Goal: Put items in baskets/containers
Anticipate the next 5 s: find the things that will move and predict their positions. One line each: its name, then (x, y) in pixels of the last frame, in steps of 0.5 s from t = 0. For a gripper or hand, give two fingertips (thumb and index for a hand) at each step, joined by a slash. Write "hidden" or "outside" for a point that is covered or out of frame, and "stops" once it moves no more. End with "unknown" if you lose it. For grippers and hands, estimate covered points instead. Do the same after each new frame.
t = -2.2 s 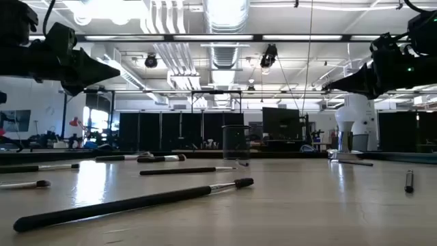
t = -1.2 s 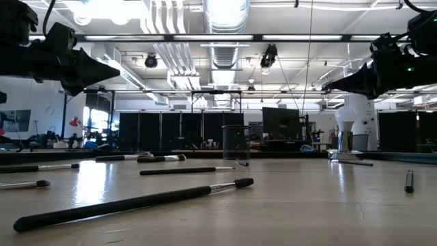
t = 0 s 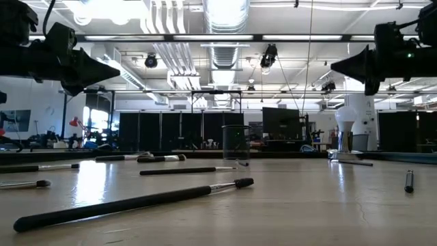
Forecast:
thin black makeup brush: (352, 163) (352, 163) (352, 163) (352, 163) (352, 162) (337, 150) (269, 92) (244, 92) (230, 123) (233, 135) (235, 140)
hand on the right: outside outside outside outside outside outside outside outside outside (361, 35)/(381, 6) (377, 60)/(386, 15)
robot's left gripper: (119, 82)/(119, 82) (119, 82)/(119, 82) (119, 82)/(119, 82) (119, 82)/(119, 82) (119, 82)/(119, 82) (119, 82)/(119, 82) (119, 82)/(119, 82) (119, 81)/(119, 81) (120, 70)/(120, 70) (122, 81)/(122, 81) (124, 88)/(124, 88)
robot's right gripper: (331, 66)/(331, 66) (336, 70)/(336, 70) (344, 123)/(344, 123) (332, 147)/(339, 148) (327, 165)/(332, 165) (314, 153)/(314, 153) (255, 73)/(255, 73) (237, 72)/(238, 72) (223, 103)/(223, 103) (222, 114)/(222, 114) (223, 116)/(225, 117)

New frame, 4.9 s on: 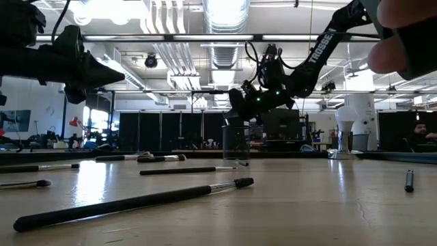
thick black makeup brush: (161, 159) (161, 159) (161, 159) (161, 159) (161, 159) (161, 159) (186, 114) (210, 93) (234, 107) (236, 118) (239, 131)
robot's left gripper: (124, 86)/(124, 86) (135, 87)/(135, 87) (163, 118)/(163, 117) (178, 144)/(183, 142) (175, 159)/(181, 157) (179, 156)/(179, 156) (196, 84)/(196, 84) (223, 67)/(223, 67) (235, 87)/(235, 87) (238, 101)/(239, 101) (238, 102)/(239, 102)
robot's right gripper: (223, 117)/(224, 118) (230, 96)/(231, 97) (257, 79)/(257, 79) (275, 73)/(275, 73) (275, 78)/(275, 78) (274, 78)/(274, 78) (266, 81)/(267, 82) (257, 74)/(258, 76) (260, 63)/(260, 64) (260, 65)/(260, 65) (260, 69)/(260, 69)

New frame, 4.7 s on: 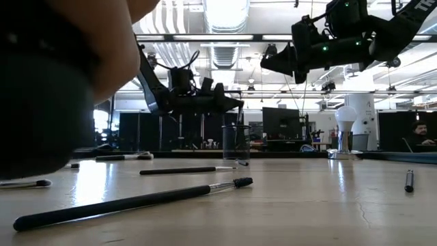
thick black makeup brush: (238, 121) (240, 137) stops
thin black makeup brush: (409, 181) (409, 181) (409, 181) (409, 181) (409, 181) (416, 181) (415, 176) (396, 173) (387, 172) stops
robot's left gripper: (238, 103)/(239, 103) (236, 102)/(237, 101) (208, 89)/(208, 89) (176, 85)/(176, 85) (175, 91)/(175, 91) (173, 93)/(173, 93) (174, 92)/(174, 92) (175, 95)/(175, 95) (175, 94)/(175, 94) (175, 97)/(175, 97) (174, 100)/(174, 100)
robot's right gripper: (260, 65)/(260, 65) (260, 70)/(260, 70) (268, 81)/(268, 81) (309, 105)/(309, 105) (373, 132)/(375, 133) (398, 177)/(423, 181) (388, 180)/(393, 180) (354, 155)/(354, 155) (318, 124)/(318, 124) (330, 133)/(334, 136) (333, 169)/(340, 168)

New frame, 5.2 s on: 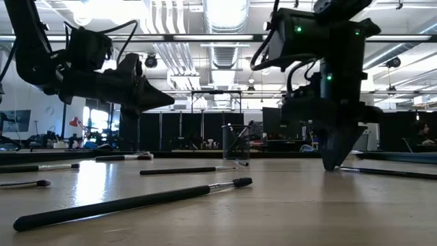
thin black makeup brush: (388, 172) (325, 141) (247, 77) (236, 105) (229, 130) (233, 137) stops
large fluffy powder brush: (124, 158) (124, 158) (124, 158) (124, 158) (124, 158) (124, 158) (124, 158) (124, 158) (137, 157) (153, 157) (164, 157)
robot's left gripper: (173, 102)/(173, 102) (173, 104)/(173, 104) (174, 101)/(174, 101) (179, 95)/(179, 95) (178, 99)/(178, 99) (173, 109)/(173, 109) (148, 122)/(149, 122) (133, 146)/(138, 146) (125, 159)/(131, 160) (139, 144)/(140, 144) (159, 114)/(159, 114)
robot's right gripper: (329, 172)/(333, 171) (276, 120)/(276, 120) (243, 52)/(243, 52) (233, 86)/(233, 86) (223, 107)/(225, 107) (229, 94)/(229, 94) (250, 76)/(250, 76) (264, 68)/(264, 69) (262, 71)/(262, 71) stops

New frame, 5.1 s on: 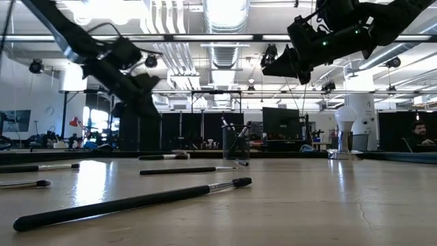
large fluffy powder brush: (164, 157) (164, 157) (165, 150) (171, 122) (182, 80) (192, 60) (197, 49) (212, 51) (239, 80) (234, 121) (230, 135)
robot's left gripper: (159, 120)/(160, 119) (177, 150)/(183, 148) (175, 157)/(178, 157) (188, 108)/(188, 108) (190, 62)/(190, 62) (204, 31)/(204, 31) (205, 28)/(205, 28) (201, 39)/(201, 33) (188, 63)/(188, 58) (182, 75)/(183, 70) (182, 76)/(183, 71)
robot's right gripper: (262, 73)/(262, 73) (261, 71)/(262, 71) (261, 71)/(261, 71) (263, 75)/(263, 75) (253, 74)/(253, 75) (210, 48)/(211, 58) (190, 37)/(192, 45) (205, 47)/(205, 49) (231, 78)/(232, 79) (228, 114)/(229, 115) (230, 103)/(233, 105)

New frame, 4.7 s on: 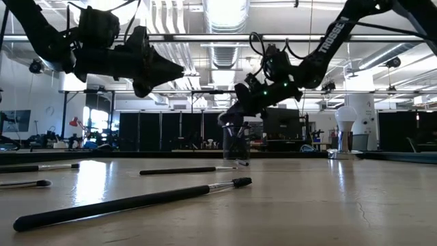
thin black makeup brush: (36, 168) (36, 168) (36, 168) (36, 168) (36, 168) (36, 168) (60, 153) (139, 107) (193, 94) (212, 111) (232, 128)
robot's left gripper: (182, 75)/(183, 70) (182, 80)/(182, 76) (175, 106)/(175, 105) (125, 120)/(125, 120) (75, 145)/(83, 143) (67, 164)/(74, 165) (85, 151)/(85, 151) (173, 68)/(173, 68) (202, 60)/(202, 60) (238, 81)/(238, 81) (237, 106)/(237, 105)
robot's right gripper: (227, 112)/(229, 114) (236, 99)/(237, 100) (253, 89)/(253, 89) (274, 84)/(274, 84) (280, 85)/(280, 86) stops

